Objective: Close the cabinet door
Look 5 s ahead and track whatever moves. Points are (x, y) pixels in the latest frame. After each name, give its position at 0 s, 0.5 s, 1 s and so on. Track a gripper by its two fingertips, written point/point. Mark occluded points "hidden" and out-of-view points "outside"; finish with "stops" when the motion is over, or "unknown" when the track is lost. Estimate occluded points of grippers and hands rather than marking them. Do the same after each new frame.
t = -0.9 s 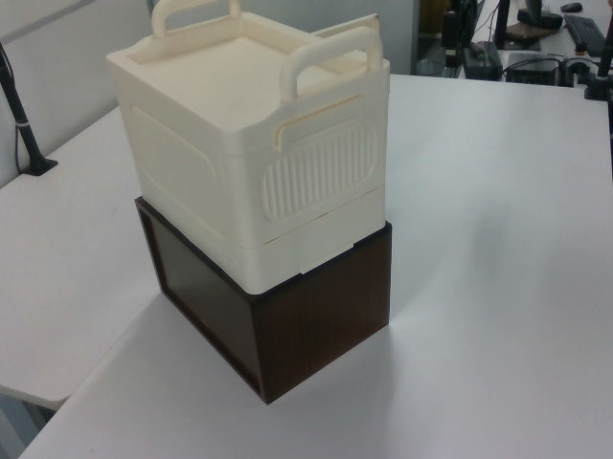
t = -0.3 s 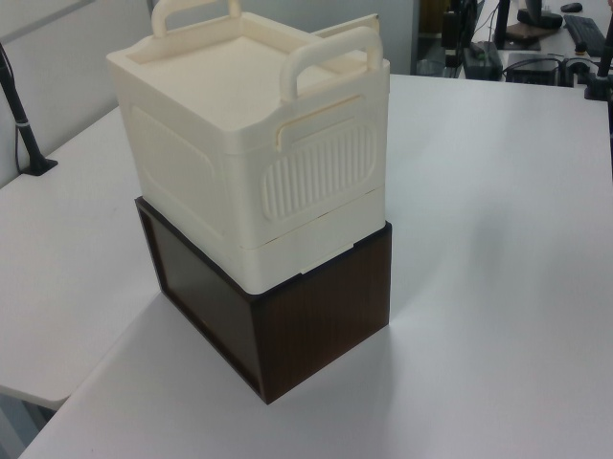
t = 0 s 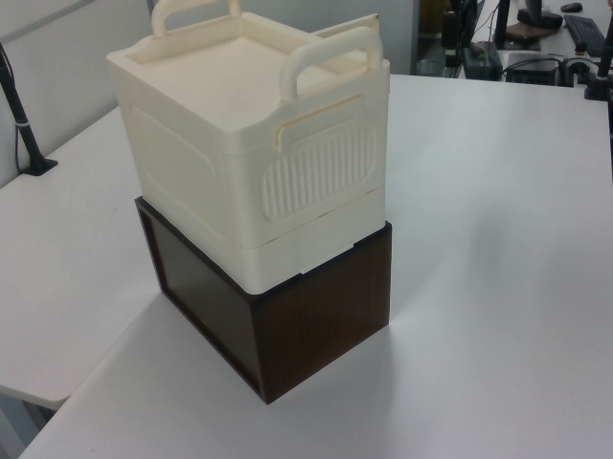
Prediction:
cream cabinet door: (336, 71) (336, 71) (336, 71) (336, 71) (336, 71) (336, 71) (354, 83) (351, 102) hidden hidden hidden
gripper: (464, 48)/(452, 67) (462, 56)/(454, 68) (458, 64)/(458, 64) (429, 41)/(429, 41) outside (353, 11)/(352, 11) (380, 50)/(380, 50) (395, 50)/(394, 50) (389, 66)/(389, 66) (364, 96)/(364, 96) (359, 99)/(359, 100)

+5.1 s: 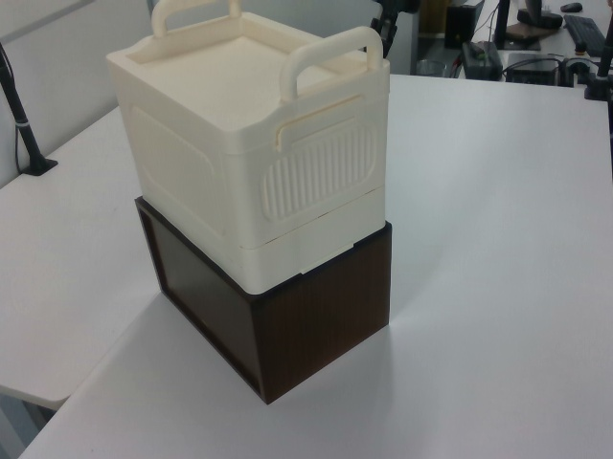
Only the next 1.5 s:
gripper: (358, 97)/(358, 97) (399, 99)/(399, 99) (438, 78)/(438, 79) (456, 70)/(450, 79)

